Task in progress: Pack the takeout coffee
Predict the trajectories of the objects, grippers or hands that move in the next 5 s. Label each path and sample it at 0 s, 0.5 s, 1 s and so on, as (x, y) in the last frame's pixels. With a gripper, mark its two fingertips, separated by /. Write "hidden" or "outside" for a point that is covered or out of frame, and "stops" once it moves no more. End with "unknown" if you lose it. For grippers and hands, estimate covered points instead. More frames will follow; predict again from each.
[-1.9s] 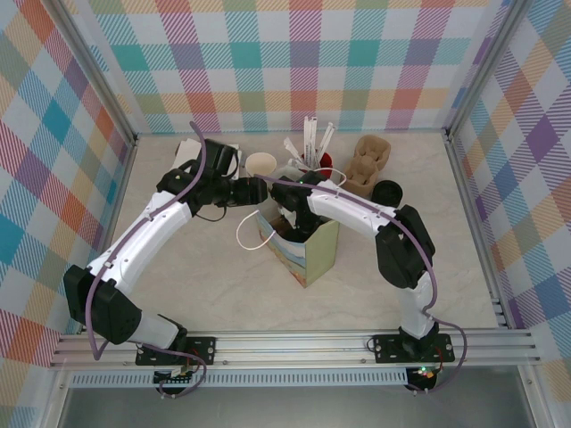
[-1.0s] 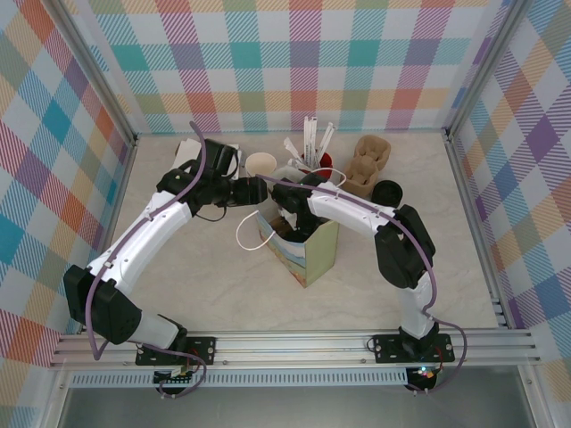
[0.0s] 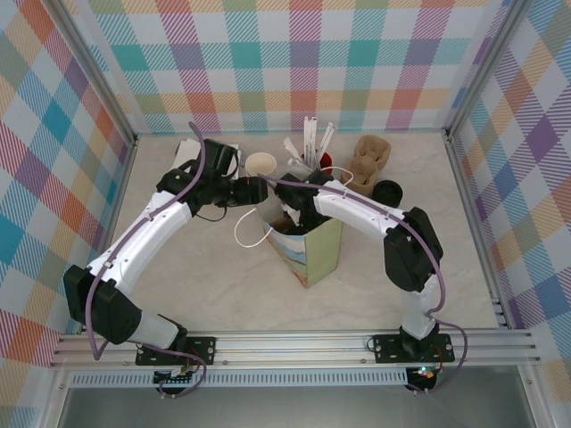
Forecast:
robot's right gripper: (295, 257)/(323, 241) (294, 254)/(322, 239) (293, 251)/(322, 236) (292, 246)/(321, 231) (290, 239)/(320, 224) (291, 234)/(321, 218) (291, 227)/(322, 211) (291, 218)/(323, 202) (293, 206)/(326, 191) (304, 191)/(339, 178) (320, 178)/(354, 171)

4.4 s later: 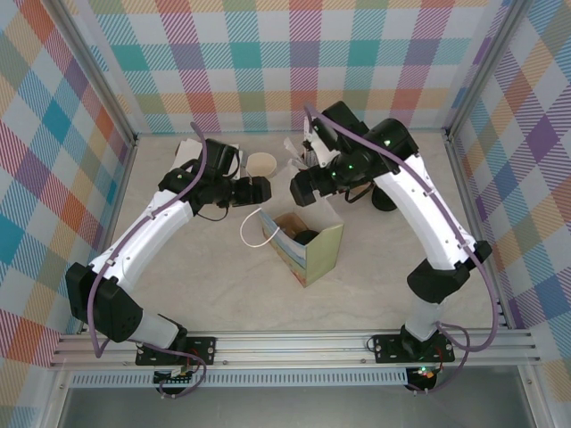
white wrapped straw: (313, 144) (313, 144) (313, 144) (313, 144) (313, 144) (313, 145) (315, 145) (317, 145) (322, 142) (329, 137) (327, 139)
robot's left gripper: (243, 197)/(267, 193) (241, 189)/(269, 185) (208, 176)/(242, 171) (175, 187)/(212, 181) (164, 192)/(203, 185) (165, 193)/(204, 186) (166, 193)/(204, 187) (167, 195)/(206, 189) (170, 195)/(208, 188) (176, 193)/(212, 185) (182, 195)/(217, 186)
robot's right gripper: (301, 195)/(336, 181) (316, 180)/(351, 172) (335, 161)/(364, 161) (334, 145)/(354, 149) (313, 132)/(330, 138) (305, 134)/(317, 138) (309, 137)/(311, 138) (312, 129)/(313, 130) (319, 119)/(319, 119) (329, 102)/(329, 102) (342, 90)/(343, 90)

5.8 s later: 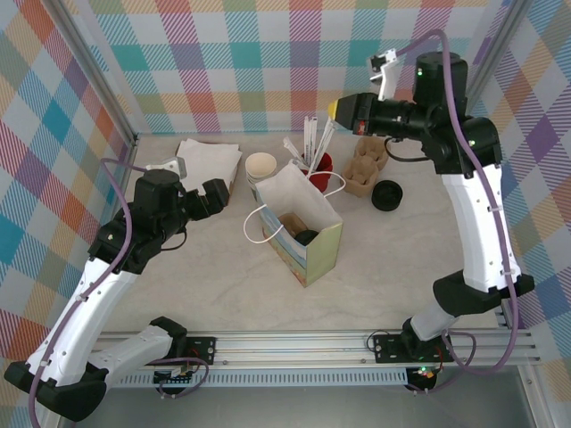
white wrapped straw: (319, 147) (304, 165) (293, 179) (286, 191) (287, 205) (285, 222) hidden hidden hidden hidden hidden
robot's left gripper: (187, 197)/(221, 187) (188, 198)/(222, 187) (189, 197)/(222, 186) (189, 197)/(222, 186) (189, 199)/(222, 188) (190, 201)/(223, 190) (190, 202)/(223, 192) (191, 203)/(224, 192) (194, 201)/(227, 191) (194, 194)/(226, 181) (172, 190)/(199, 169)
robot's right gripper: (329, 110)/(329, 110) (306, 131)/(307, 131) (291, 148)/(292, 148) (282, 163)/(282, 162) (280, 177)/(280, 177) (277, 183)/(281, 183) (276, 183)/(285, 182) (284, 177)/(300, 174) (294, 184)/(319, 178) (316, 194)/(346, 188) (330, 195)/(362, 190)

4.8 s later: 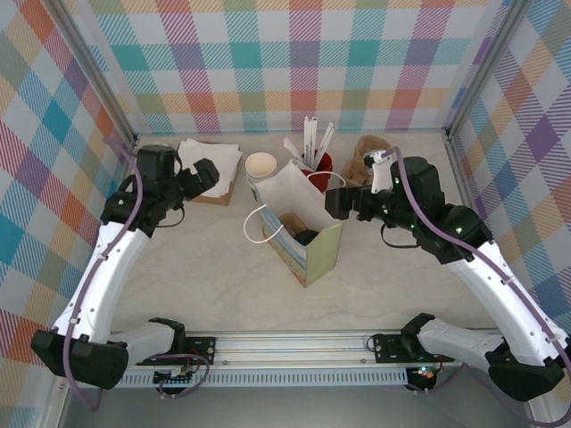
white napkin: (206, 168) (206, 168) (206, 168) (206, 168) (207, 167) (208, 166) (208, 166) (208, 162) (212, 153) (251, 149) (278, 155)
robot's left gripper: (180, 188)/(210, 171) (180, 204)/(200, 181) (194, 207)/(208, 184) (207, 207)/(215, 188) (210, 201)/(215, 189) (210, 196)/(213, 190) (210, 193)/(211, 191) (199, 179)/(199, 179) (203, 144)/(203, 144) (245, 139)/(245, 139) (267, 152)/(267, 152)
robot's right gripper: (327, 195)/(358, 189) (331, 197)/(364, 192) (333, 197)/(365, 192) (334, 199)/(367, 194) (333, 199)/(366, 194) (330, 200)/(363, 195) (330, 200)/(362, 195) (330, 201)/(362, 195) (328, 191)/(362, 182) (311, 178)/(339, 157) (297, 175)/(320, 151)

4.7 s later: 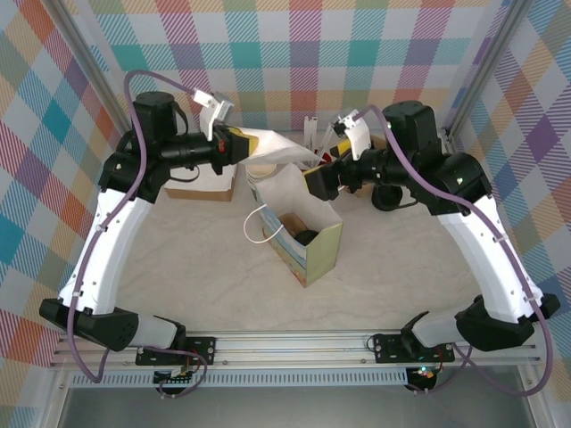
white napkin: (270, 148) (283, 160) (290, 169) (290, 177) (294, 185) (300, 192) (302, 198) (300, 202) (298, 206) (298, 216) (297, 226)
robot's left gripper: (257, 141)/(257, 141) (270, 158)/(270, 158) (276, 164)/(276, 164) (276, 161)/(278, 166) (245, 156)/(257, 178) (216, 172)/(238, 190) (211, 176)/(234, 191) (210, 176)/(233, 191) (211, 178)/(234, 193) stops
robot's right gripper: (304, 176)/(330, 153) (293, 174)/(315, 151) (284, 173)/(298, 160) (291, 169)/(293, 168) (299, 176)/(299, 176) (306, 188)/(307, 187) (308, 197)/(309, 197) (301, 195)/(302, 194) (291, 197)/(293, 196) (287, 210)/(289, 209) (286, 218)/(288, 217)

